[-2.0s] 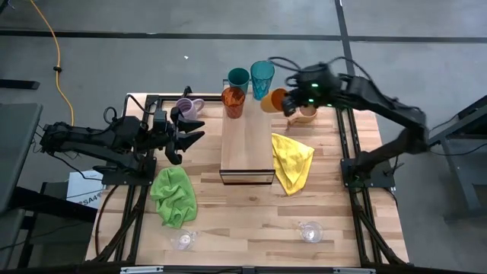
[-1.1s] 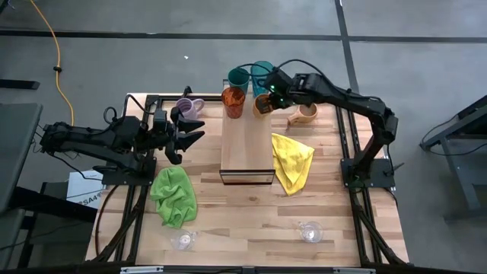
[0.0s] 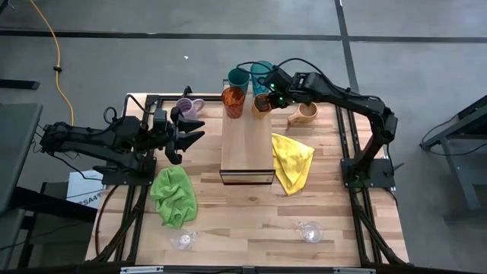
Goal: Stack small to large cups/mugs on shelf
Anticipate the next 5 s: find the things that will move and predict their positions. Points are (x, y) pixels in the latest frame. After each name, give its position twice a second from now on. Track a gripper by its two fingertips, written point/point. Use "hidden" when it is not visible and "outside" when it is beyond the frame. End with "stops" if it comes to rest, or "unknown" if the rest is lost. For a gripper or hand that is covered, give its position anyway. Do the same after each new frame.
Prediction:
robot's left gripper: (205, 124)/(205, 132) (205, 124)/(205, 132) (205, 124)/(205, 132) (205, 124)/(205, 132) (205, 124)/(205, 132) (205, 124)/(205, 132) (207, 128)/(207, 136) (209, 113)/(209, 120) (208, 114)/(208, 122) (207, 113)/(209, 119) (186, 115)/(193, 117)
robot's right gripper: (271, 102)/(271, 101) (268, 101)/(272, 100) (267, 98)/(271, 97) (267, 96)/(271, 95) (267, 93)/(271, 92) (285, 99)/(289, 96) (309, 135)/(312, 133) (292, 119)/(293, 116) (297, 126)/(296, 122) stops

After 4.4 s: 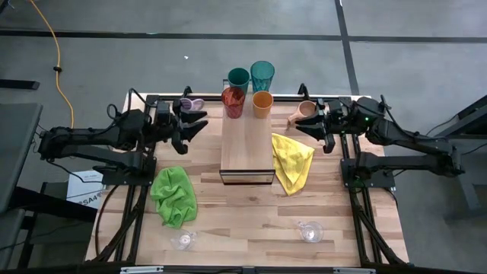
purple ribbed mug: (188, 110) (188, 110) (188, 110) (188, 110) (188, 110) (188, 110) (188, 110) (183, 113) (181, 114) (190, 138) (226, 121)
robot's left gripper: (207, 113)/(208, 121) (189, 111)/(196, 114) (182, 112)/(188, 116) (184, 111)/(190, 116) (185, 112)/(190, 117) (185, 111)/(191, 117) (184, 113)/(190, 119) (186, 117)/(187, 117) (187, 117)/(187, 117) (189, 142)/(189, 142) (220, 134)/(220, 136)

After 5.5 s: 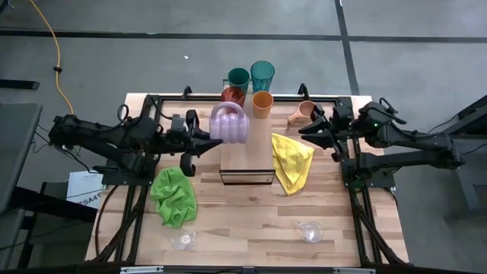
robot's left gripper: (222, 138)/(222, 140) (223, 139)/(223, 140) (225, 132)/(226, 133) (231, 141)/(231, 142) (234, 137)/(234, 138) (236, 136)/(236, 139) (239, 130)/(240, 137) (242, 117)/(245, 127) (234, 119)/(234, 120) (226, 142)/(226, 142) (233, 143)/(233, 143)

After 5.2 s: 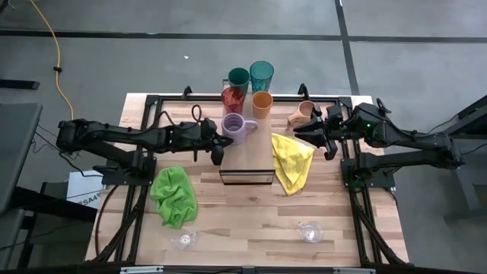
robot's left gripper: (234, 141)/(234, 141) (233, 138)/(233, 138) (229, 141)/(229, 141) (211, 128)/(211, 128) (213, 125)/(212, 133) (211, 123)/(210, 135) (211, 121)/(210, 133) stops
robot's right gripper: (295, 134)/(294, 130) (295, 134)/(294, 130) (296, 135)/(294, 131) (295, 135)/(294, 131) (295, 131)/(294, 126) (295, 132)/(293, 128) (306, 178)/(306, 170) (301, 211)/(303, 202) (295, 223)/(301, 216) (298, 227)/(304, 219) (300, 226)/(305, 220)

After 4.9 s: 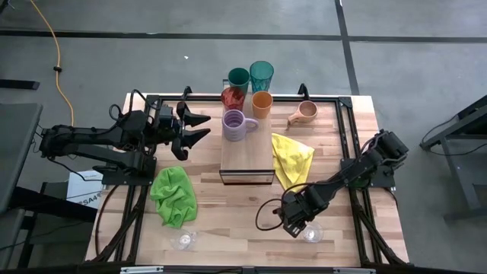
small clear mug: (312, 231) (311, 232) (312, 231) (315, 217) (311, 186) (295, 159) (284, 144) (277, 135) (277, 135) (277, 135) (272, 137)
robot's right gripper: (299, 225)/(304, 219) (301, 227)/(305, 221) (302, 224)/(304, 222) (310, 211)/(310, 211) (310, 184)/(310, 184) (301, 134)/(301, 134) (290, 124)/(290, 124) (289, 126)/(289, 126) (280, 123)/(280, 123) (269, 126)/(269, 126) (265, 128)/(265, 128)

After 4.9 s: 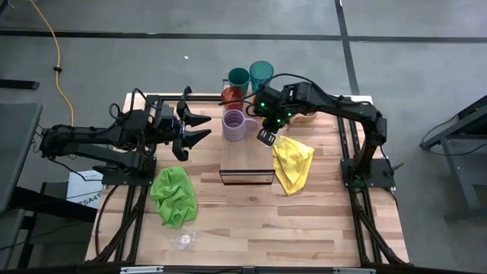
robot's right gripper: (266, 129)/(266, 129) (262, 130)/(262, 129) (260, 130)/(261, 129) (256, 130)/(259, 126) (272, 132)/(273, 129) (281, 163)/(281, 163) (277, 159)/(277, 159) (278, 161)/(278, 161) (277, 152)/(277, 152) (276, 143)/(276, 143) (277, 134)/(277, 134)

